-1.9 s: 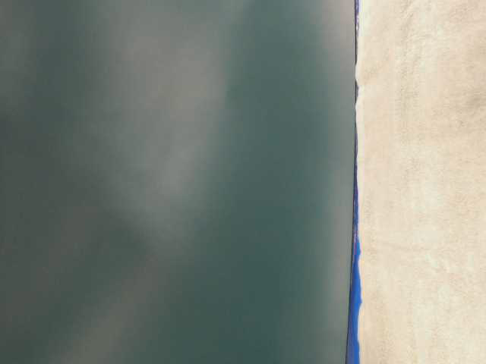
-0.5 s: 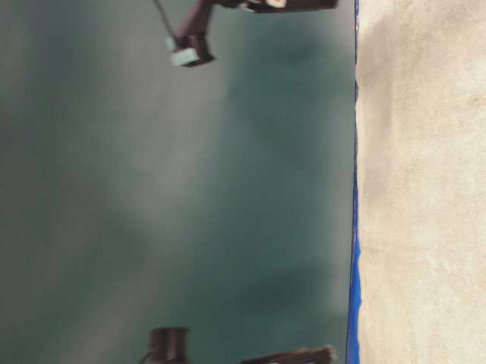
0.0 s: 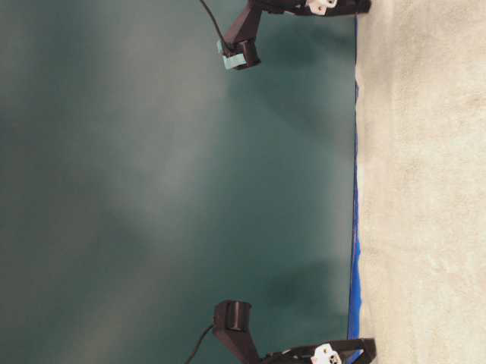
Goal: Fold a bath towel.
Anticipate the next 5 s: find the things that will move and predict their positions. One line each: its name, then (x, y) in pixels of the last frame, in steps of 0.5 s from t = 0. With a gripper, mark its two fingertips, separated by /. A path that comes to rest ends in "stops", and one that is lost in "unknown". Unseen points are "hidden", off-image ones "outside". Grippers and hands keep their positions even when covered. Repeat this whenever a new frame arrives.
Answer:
beige bath towel: (422, 182) (421, 181) (418, 183) (394, 180) (425, 175) (440, 179) (452, 157) (465, 128) (474, 111) (475, 114) (477, 117)
left gripper: (375, 353)/(373, 343) (376, 353)/(374, 347) (359, 362)/(358, 359) outside outside outside outside outside outside outside outside

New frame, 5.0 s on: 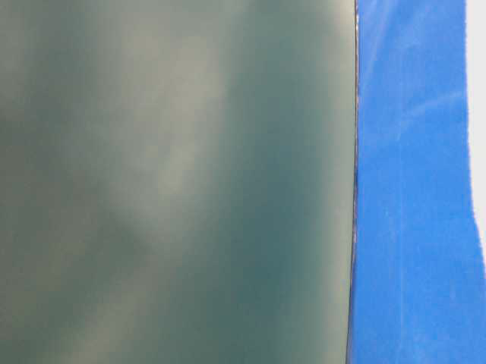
beige bath towel: (477, 117) (477, 117) (477, 117) (472, 133) (433, 191) (332, 186) (275, 197) (255, 188) (306, 177) (398, 167) (414, 160)

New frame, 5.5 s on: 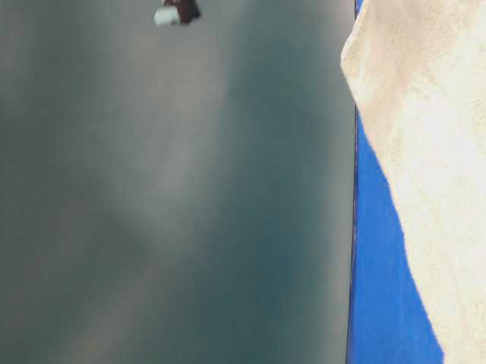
beige bath towel: (430, 154) (430, 154) (430, 154) (430, 168) (431, 182) (432, 194) (433, 204) (435, 197) stops
right gripper: outside outside outside outside outside (468, 145)/(465, 135) (483, 198)/(482, 182) (432, 241)/(423, 201) (361, 211)/(359, 174) (357, 188)/(355, 157) (368, 167)/(364, 137)

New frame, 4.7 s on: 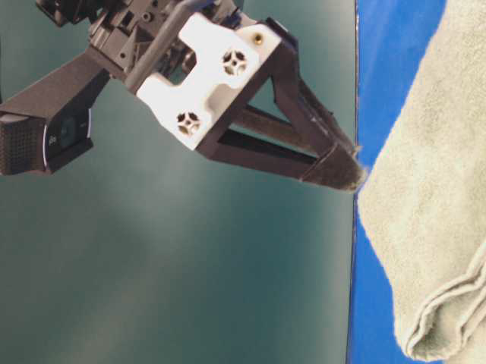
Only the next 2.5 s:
beige bath towel: (435, 195) (435, 195) (429, 207) (424, 211) (422, 202) (421, 193)
right gripper: (362, 182)/(358, 152) (369, 143)/(366, 120) outside outside outside outside
left gripper: outside outside (351, 302)/(343, 281) (347, 259)/(340, 240) (339, 186)/(334, 171) (332, 114)/(328, 101)

